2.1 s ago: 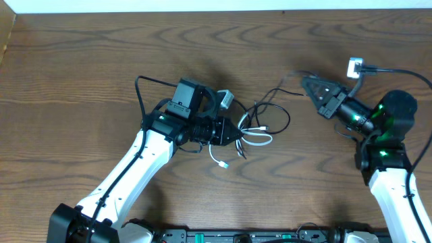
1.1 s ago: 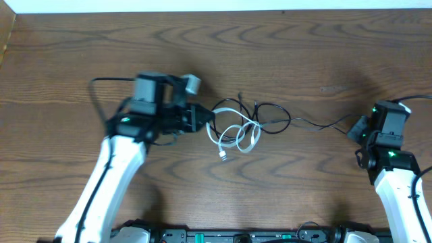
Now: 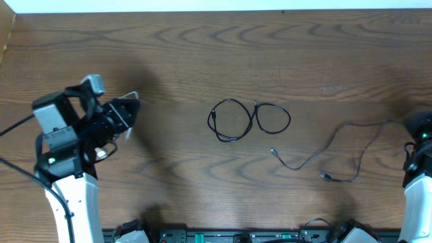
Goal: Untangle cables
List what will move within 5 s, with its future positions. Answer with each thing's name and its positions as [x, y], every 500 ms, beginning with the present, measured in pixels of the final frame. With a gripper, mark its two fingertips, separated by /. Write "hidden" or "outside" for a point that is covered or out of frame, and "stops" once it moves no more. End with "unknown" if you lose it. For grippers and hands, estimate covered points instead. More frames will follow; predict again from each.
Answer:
white cable: [120, 125] [196, 128] [212, 136] stops
thin black cable: [341, 150] [356, 131] [384, 117] [396, 118] [392, 122] [390, 123] [400, 122] [415, 120] [399, 124] [395, 124] [394, 124]
robot's left gripper: [137, 101]/[138, 100] [198, 111]/[199, 111] [225, 127]/[226, 128] [224, 129]/[225, 129] [218, 131]/[219, 131] [217, 131]/[219, 131] [217, 131]/[219, 131] [217, 131]/[219, 131] [217, 131]/[219, 131] [216, 131]/[218, 131] [184, 136]/[186, 135]
robot's right gripper: [426, 112]/[426, 112] [419, 85]/[419, 85] outside outside [373, 89]/[389, 95] [377, 120]/[392, 127] [397, 125]/[397, 125] outside outside [393, 61]/[404, 63] [286, 96]/[299, 95]

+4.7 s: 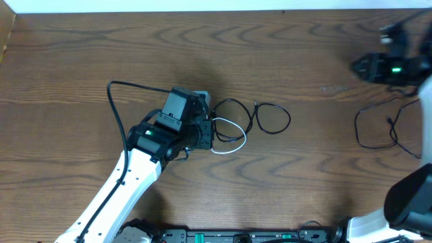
white cable: [212, 136] [212, 133] [212, 131] [210, 131] [210, 132] [210, 134] [217, 131] [238, 123] [250, 117] stops
robot's left gripper: [209, 130]/[211, 131] [176, 135]/[181, 134] [174, 136]/[179, 134] stops
robot's right gripper: [347, 67]/[359, 69] [256, 121]/[271, 120] [233, 142]/[248, 144] [229, 138]/[238, 140] [234, 143]/[237, 143] [235, 148]/[240, 149] [235, 134]/[235, 134] [326, 44]/[326, 44] [352, 72]/[358, 74] [272, 104]/[277, 104] [246, 125]/[252, 124]

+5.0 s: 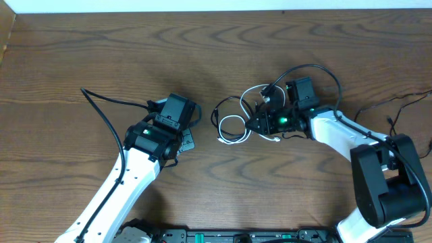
white cable: [248, 117] [247, 117] [246, 118] [246, 119] [236, 118] [244, 115] [257, 111] [338, 93] [418, 83] [417, 95] [417, 95]
robot's right gripper: [246, 125]/[252, 124] [247, 125]/[253, 124] [246, 128]/[249, 127] [248, 125]/[248, 125] [241, 99]/[241, 99] [266, 73]/[266, 73] [297, 86]/[297, 86] [428, 14]/[428, 14] outside [404, 48]/[419, 57] [311, 76]/[327, 77]

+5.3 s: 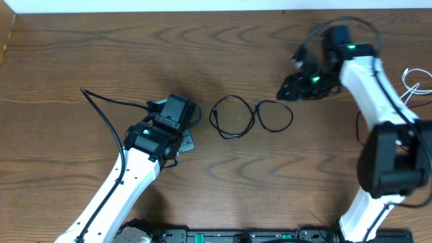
looped black cable: [248, 117] [247, 117] [239, 121] [239, 122] [239, 122] [239, 123] [228, 128] [250, 125] [298, 108] [311, 103] [311, 103]
robot's right gripper: [276, 99]/[291, 98] [249, 125]/[259, 124] [247, 128]/[247, 128] [256, 105]/[259, 105] [236, 128]/[243, 126] [233, 133]/[241, 132] [234, 130]/[234, 130] [256, 129]/[256, 129] [339, 64]/[339, 64] [355, 78]/[368, 80] [324, 100]/[345, 99]

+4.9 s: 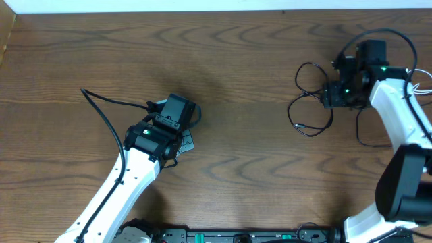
looped black cable: [311, 103] [311, 103] [300, 105] [293, 106] [290, 108] [285, 112] [281, 115] [275, 119] [287, 101] [312, 78] [352, 81]
robot's right gripper: [322, 99]/[344, 98] [330, 107]/[344, 105] [311, 111]/[317, 111] [305, 113]/[309, 113] [305, 107]/[312, 106] [292, 110]/[300, 107] [290, 122]/[292, 122] [287, 125]/[287, 125] [295, 99]/[295, 99] [350, 51]/[350, 51] outside

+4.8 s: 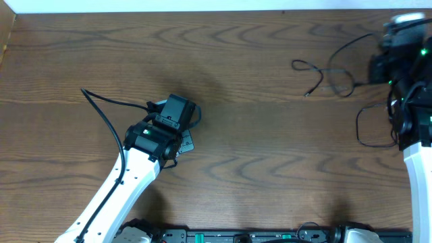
looped black cable: [332, 70] [381, 97] [410, 114] stops
robot's left gripper: [171, 140]/[177, 139] [171, 141]/[177, 139] [170, 141]/[179, 139] [178, 123]/[196, 119] [163, 136]/[189, 133] [147, 162]/[172, 155] [127, 165]/[162, 157] stops
robot's right gripper: [387, 42]/[387, 42] outside [429, 67]/outside [332, 77]/[347, 81] [300, 121]/[332, 121] [301, 128]/[335, 129] [306, 131]/[344, 124] [308, 148]/[345, 142] [308, 159]/[345, 153] [320, 139]/[360, 135] [336, 126]/[380, 125]

